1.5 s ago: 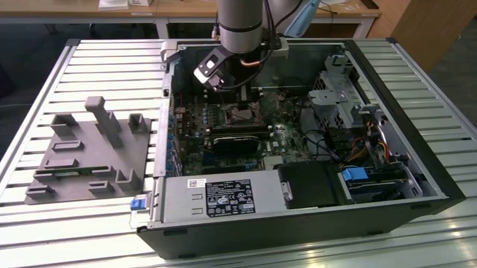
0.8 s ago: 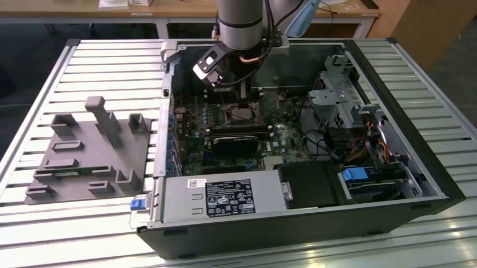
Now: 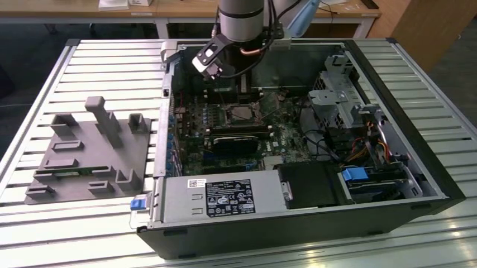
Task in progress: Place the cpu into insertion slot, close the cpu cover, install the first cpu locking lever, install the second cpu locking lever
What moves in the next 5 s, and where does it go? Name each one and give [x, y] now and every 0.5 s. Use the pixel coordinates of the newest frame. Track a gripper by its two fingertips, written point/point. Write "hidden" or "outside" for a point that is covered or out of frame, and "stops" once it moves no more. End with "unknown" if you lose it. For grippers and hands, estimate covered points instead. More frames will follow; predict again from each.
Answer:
gripper: [244, 107]/[244, 107] [244, 103]/[244, 103] [245, 101]/[245, 101] [245, 100]/[245, 100] [245, 100]/[245, 100] [245, 100]/[245, 100] [246, 100]/[246, 100] [250, 100]/[250, 100] [255, 100]/[255, 100] [260, 100]/[260, 100] [265, 99]/[265, 99]

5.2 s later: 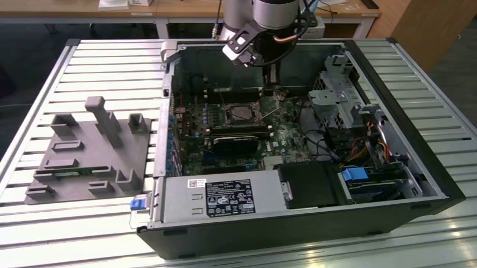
gripper: [266, 99]/[266, 99] [271, 99]/[271, 99] [277, 99]/[277, 99] [280, 99]/[280, 98] [283, 99]/[283, 98] [285, 99]/[285, 99] [285, 101]/[285, 101] [285, 103]/[285, 102] stops

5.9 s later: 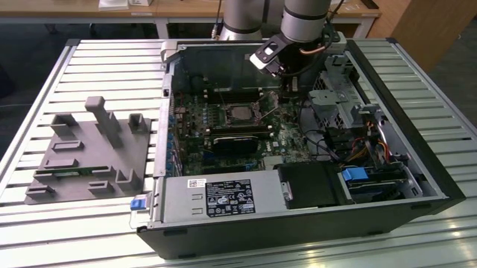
metal cpu cover: [268, 106] [267, 106] [267, 106] [266, 105] [263, 104] [260, 104] [256, 105] [253, 107] [249, 109] [245, 112] [243, 113]
gripper: [282, 106]/[282, 106] [281, 106]/[280, 106] [280, 106]/[280, 106] [277, 106]/[277, 106] [273, 106]/[273, 106] [268, 106]/[268, 106] [259, 107]/[259, 107] [255, 107]/[255, 107] [253, 107]/[253, 107] [249, 108]/[249, 108] [247, 109]/[247, 109]

